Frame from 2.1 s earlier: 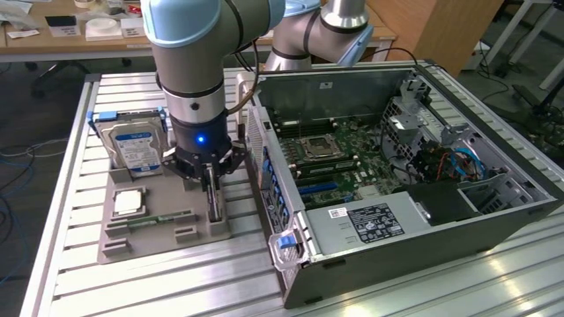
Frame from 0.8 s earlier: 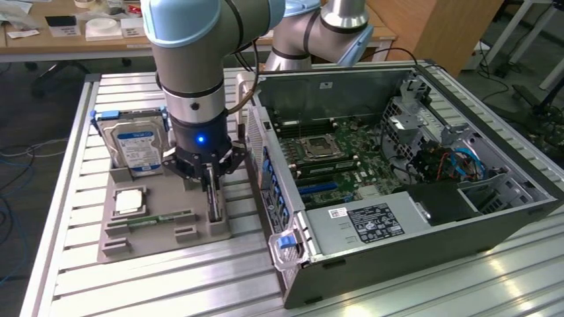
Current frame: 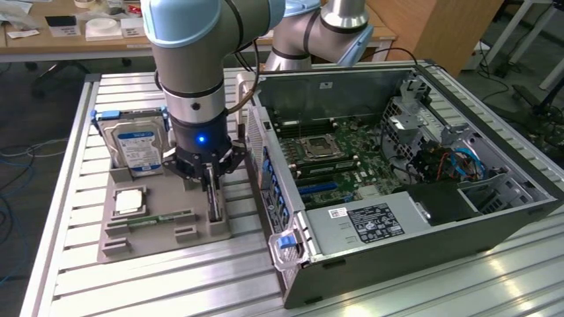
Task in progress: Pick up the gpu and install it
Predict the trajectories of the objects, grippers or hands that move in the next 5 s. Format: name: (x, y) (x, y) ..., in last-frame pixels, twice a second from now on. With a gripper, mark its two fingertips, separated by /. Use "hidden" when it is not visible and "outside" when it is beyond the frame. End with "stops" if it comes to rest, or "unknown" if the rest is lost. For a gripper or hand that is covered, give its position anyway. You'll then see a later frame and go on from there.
graphics card: (212, 188) (212, 186) (211, 184) (211, 182) (211, 180) (210, 174) (209, 169) (209, 164) (208, 159) (207, 151) (206, 143)
gripper: (215, 186)/(205, 187) (215, 185)/(205, 187) (215, 183)/(205, 185) (215, 180)/(205, 181) (214, 177)/(204, 178) (214, 173)/(204, 174) (213, 168)/(203, 169) (213, 163)/(202, 164) (212, 156)/(201, 157) (212, 149)/(201, 150) (211, 142)/(200, 143)

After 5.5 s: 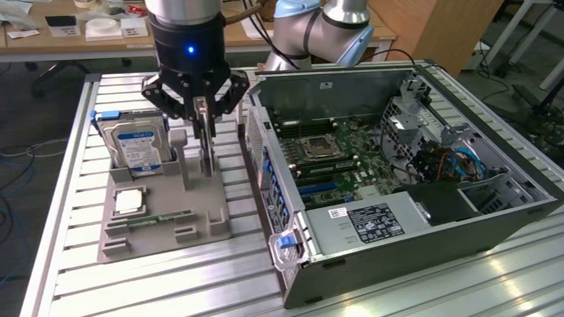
graphics card: (205, 135) (204, 126) (203, 118) (203, 113) (203, 108) (202, 104) (202, 101) (202, 101) (205, 100) (209, 100) (212, 100)
gripper: (210, 134)/(199, 135) (210, 126)/(198, 127) (209, 118)/(197, 119) (209, 115)/(196, 116) (208, 109)/(195, 110) (208, 105)/(195, 106) (208, 101)/(195, 102) (208, 101)/(195, 102) (208, 101)/(195, 102) (211, 101)/(198, 102) (216, 100)/(203, 101)

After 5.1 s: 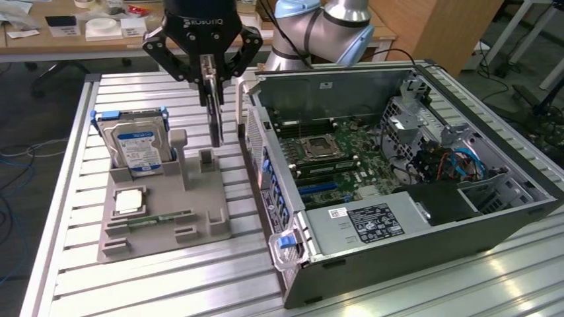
graphics card: (213, 100) (220, 99) (228, 99) (235, 99) (242, 98) (250, 97) (257, 97) (270, 95) (282, 95) (295, 94) (306, 93)
gripper: (217, 100)/(204, 101) (223, 100)/(210, 101) (231, 99)/(218, 100) (238, 99)/(226, 100) (245, 98)/(233, 99) (253, 97)/(241, 98) (260, 97)/(248, 98) (269, 96)/(257, 97) (283, 95)/(272, 96) (296, 94)/(284, 95) (307, 93)/(296, 94)

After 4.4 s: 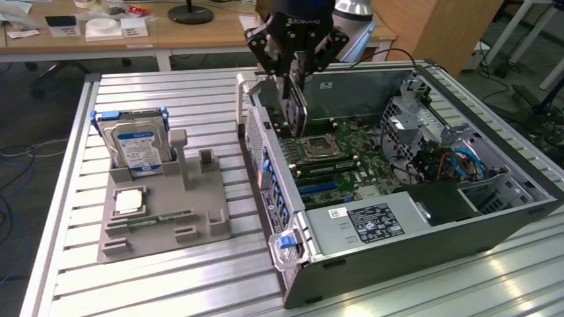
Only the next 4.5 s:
graphics card: (293, 94) (304, 93) (316, 92) (326, 91) (336, 90) (346, 90) (356, 89) (366, 88) (375, 88) (382, 87)
gripper: (293, 94)/(282, 95) (305, 93)/(294, 94) (316, 92)/(305, 93) (326, 91)/(315, 92) (336, 91)/(325, 92) (346, 90)/(336, 91) (357, 89)/(347, 90) (367, 88)/(357, 89) (376, 88)/(367, 88) (387, 87)/(378, 87)

